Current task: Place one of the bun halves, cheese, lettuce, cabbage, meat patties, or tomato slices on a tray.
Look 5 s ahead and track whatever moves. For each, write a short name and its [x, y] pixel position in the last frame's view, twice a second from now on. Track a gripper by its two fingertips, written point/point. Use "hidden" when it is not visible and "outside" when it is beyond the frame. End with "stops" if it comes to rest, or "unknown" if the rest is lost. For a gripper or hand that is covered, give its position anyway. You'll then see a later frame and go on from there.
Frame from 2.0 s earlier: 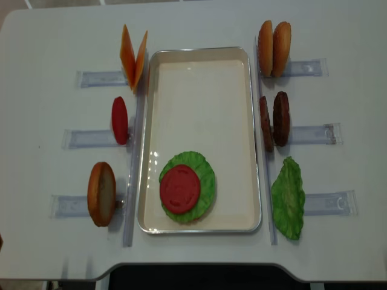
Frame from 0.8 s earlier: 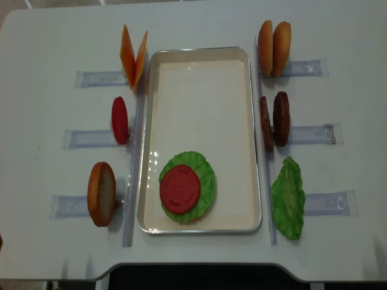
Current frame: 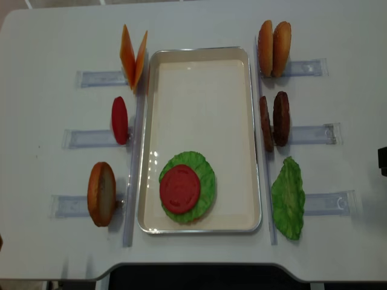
black robot gripper: [383, 175]/[386, 176] [373, 127]/[378, 128] [358, 118]/[370, 118] [328, 116]/[342, 116] [284, 119]/[298, 120] [254, 129]/[268, 129] [253, 127]/[270, 125] [251, 125]/[272, 122] [249, 123]/[274, 119] [249, 122]/[276, 118] [249, 122]/[277, 117]

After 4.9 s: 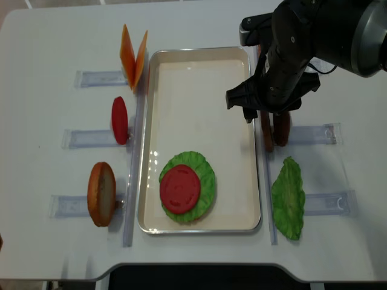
black robot gripper: [249, 122]/[277, 117] [249, 124]/[277, 118] [249, 125]/[277, 120] [253, 126]/[274, 121] [258, 125]/[270, 123] [258, 120]/[268, 118] [257, 115]/[268, 113] [253, 122]/[267, 118] [249, 125]/[272, 117] [248, 124]/[275, 115] [253, 126]/[273, 119]

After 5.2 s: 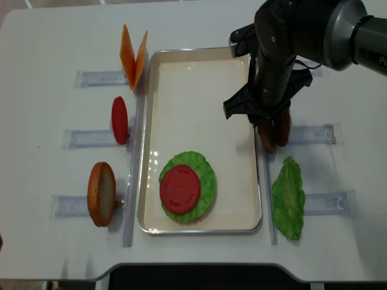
brown meat patty: [265, 126] [268, 125] [270, 121] [270, 111] [259, 109] [224, 128] [187, 139] [175, 153] [163, 168] [161, 174] [165, 176]
black robot gripper: [255, 127]/[272, 121] [261, 126]/[271, 123] [263, 121]/[273, 118] [264, 102]/[273, 100] [255, 101]/[261, 101] [221, 119]/[225, 120] [187, 132]/[190, 132] [176, 147]/[179, 147] [165, 162]/[167, 162] [162, 168]/[164, 168] [166, 169]/[169, 169]

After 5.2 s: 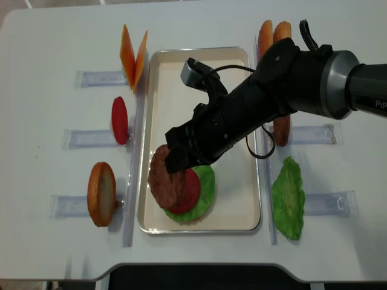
brown meat patty: [167, 177] [171, 179] [175, 180] [177, 180] [179, 181] stops
black robot gripper: [167, 170]/[170, 170] [172, 172]/[174, 171] [177, 173]/[179, 172] [180, 174]/[179, 172] [184, 173]/[180, 170] [194, 158]/[190, 155] [218, 127]/[213, 124] [271, 110]/[266, 109] [325, 94]/[319, 93] [368, 80]/[362, 81] outside

